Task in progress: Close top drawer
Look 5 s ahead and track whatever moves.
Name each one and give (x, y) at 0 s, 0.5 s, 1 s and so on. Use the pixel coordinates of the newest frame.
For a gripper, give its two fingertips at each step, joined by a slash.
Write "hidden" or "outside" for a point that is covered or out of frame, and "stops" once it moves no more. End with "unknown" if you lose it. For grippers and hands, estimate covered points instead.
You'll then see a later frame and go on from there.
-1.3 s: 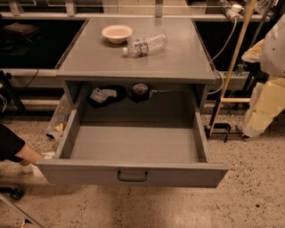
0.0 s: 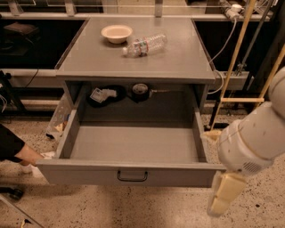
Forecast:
gray drawer with black handle: (134, 135) (134, 135) (134, 135) (135, 131) (136, 123) (136, 115) (137, 105) (137, 99) (137, 94) stops
robot gripper with yellow fingers: (202, 135)/(214, 215) (184, 163)/(196, 226) (170, 177)/(180, 226) (165, 174)/(166, 224) (169, 163)/(163, 214) (167, 146)/(157, 187) (164, 130)/(151, 167) (154, 115)/(139, 146) (143, 102)/(128, 129) (143, 101)/(128, 127) (144, 99)/(128, 125)

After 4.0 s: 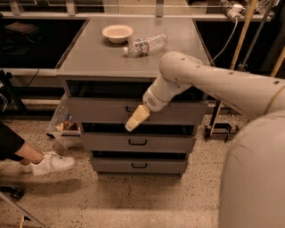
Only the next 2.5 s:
robot gripper with yellow fingers: (143, 102)/(128, 129) (143, 101)/(128, 127) (144, 99)/(128, 125) (148, 98)/(132, 125) (155, 111)/(136, 145) (158, 125)/(136, 163)

